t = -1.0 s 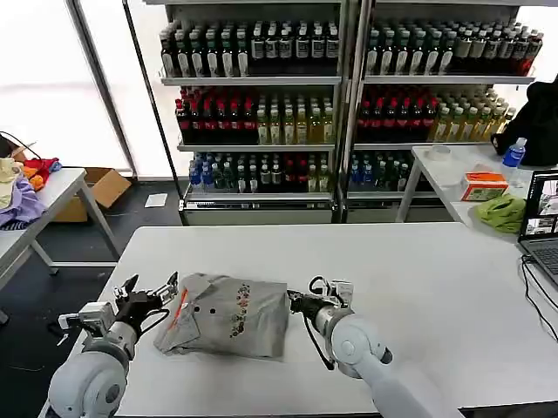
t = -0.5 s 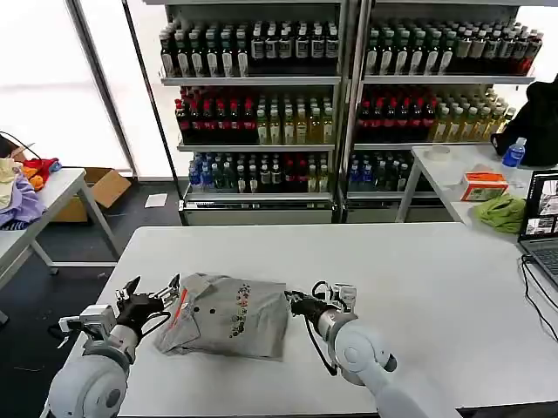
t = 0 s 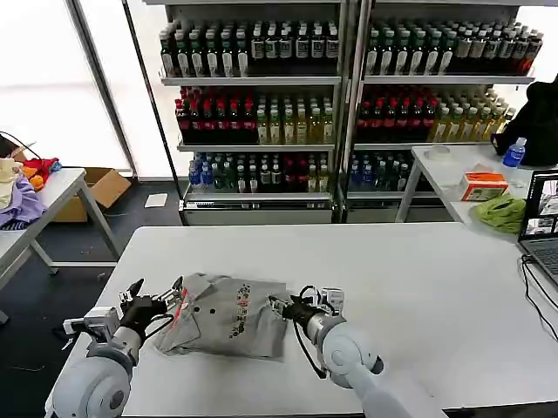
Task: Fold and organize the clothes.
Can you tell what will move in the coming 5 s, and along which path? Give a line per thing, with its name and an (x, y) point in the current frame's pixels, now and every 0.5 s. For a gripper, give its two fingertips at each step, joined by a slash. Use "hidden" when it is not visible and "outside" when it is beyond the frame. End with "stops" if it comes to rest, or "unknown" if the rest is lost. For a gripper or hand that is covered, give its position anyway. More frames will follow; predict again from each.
folded gray polo shirt: (226, 317) (227, 316) (249, 313) (282, 306) (313, 297) (322, 294) stops
robot's left gripper: (149, 278)/(182, 275) (151, 278)/(184, 276) (151, 276)/(183, 273) (155, 273)/(187, 270) (157, 277)/(190, 274) (163, 280)/(196, 278) (162, 282)/(195, 279) (162, 282)/(195, 279) (163, 286)/(195, 283) (161, 292)/(194, 289) (161, 294)/(194, 292)
robot's right gripper: (271, 295)/(285, 294) (274, 299)/(274, 299) (288, 294)/(288, 294) (342, 276)/(342, 276) (361, 265)/(388, 260) (349, 288)/(378, 282) (339, 314)/(367, 310) (346, 312)/(375, 312) (338, 277)/(366, 277) (328, 263)/(354, 264) (333, 266)/(359, 266)

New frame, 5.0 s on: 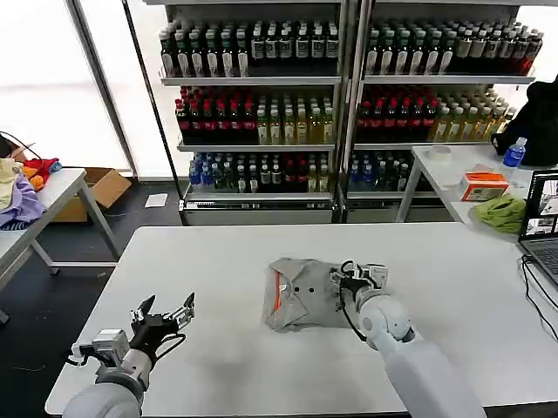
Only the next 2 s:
robot's left gripper: (161, 294)/(194, 292) (156, 293)/(190, 290) (152, 283)/(187, 280) (148, 280)/(184, 278) (150, 279)/(186, 277)
robot's right gripper: (333, 266)/(359, 266) (342, 257)/(368, 257) (388, 234)/(420, 233) (429, 245)/(466, 247) (439, 250)/(477, 253)

